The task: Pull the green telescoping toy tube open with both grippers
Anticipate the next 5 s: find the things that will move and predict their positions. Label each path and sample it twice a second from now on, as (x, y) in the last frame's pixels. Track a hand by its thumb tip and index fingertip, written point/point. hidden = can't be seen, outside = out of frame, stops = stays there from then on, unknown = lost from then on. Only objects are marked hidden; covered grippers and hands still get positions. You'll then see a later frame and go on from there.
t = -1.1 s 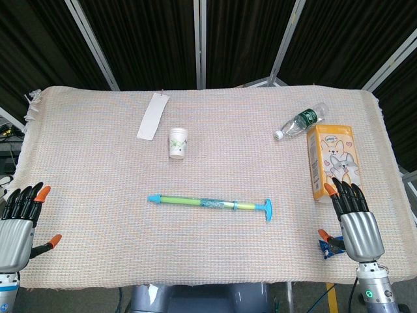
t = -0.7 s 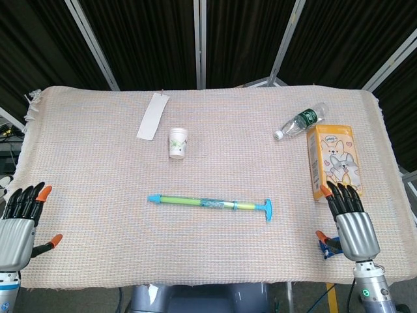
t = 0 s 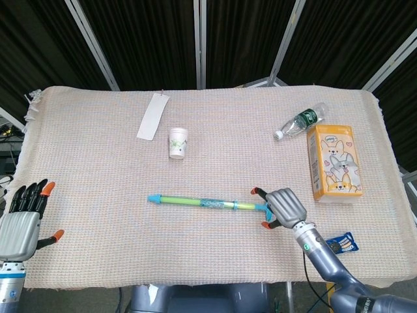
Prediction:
left robot hand: (63, 231)/(53, 183) (65, 230)/(57, 182) (65, 230)/(58, 182) (70, 228)/(65, 180) (103, 223)/(104, 185) (152, 217)/(161, 194) (169, 214)/(177, 194) (171, 214)/(178, 194) (174, 209)/(178, 198) (172, 206)/(175, 195) (161, 201)/(162, 190)
right robot hand: (263, 224)/(252, 192) (245, 218)/(240, 200) (249, 214)/(245, 202) (251, 212)/(248, 203) (251, 212)/(248, 203) (251, 211)/(248, 202) (250, 211)/(248, 202) (251, 211)/(249, 202) (251, 209)/(250, 200) (253, 206)/(252, 198) (261, 204)/(261, 196)

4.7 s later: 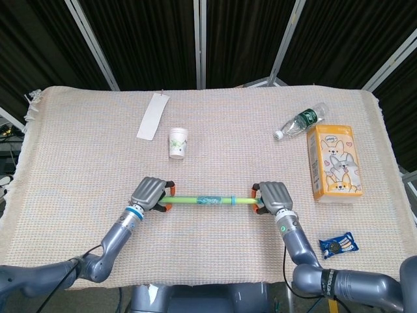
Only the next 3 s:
green and blue telescoping toy tube: (210, 200) (207, 196) (203, 190) (201, 187) (200, 191) (199, 194) (199, 194)
left robot hand: (171, 205)/(173, 194) (154, 199)/(155, 188) (136, 193)/(137, 182) (128, 190)/(129, 180) (125, 193)/(128, 173) (115, 191)/(115, 153) (89, 204)/(83, 157)
right robot hand: (254, 205)/(253, 198) (266, 203)/(266, 194) (277, 197)/(277, 189) (282, 195)/(282, 187) (282, 200)/(282, 176) (286, 200)/(286, 159) (305, 210)/(306, 166)

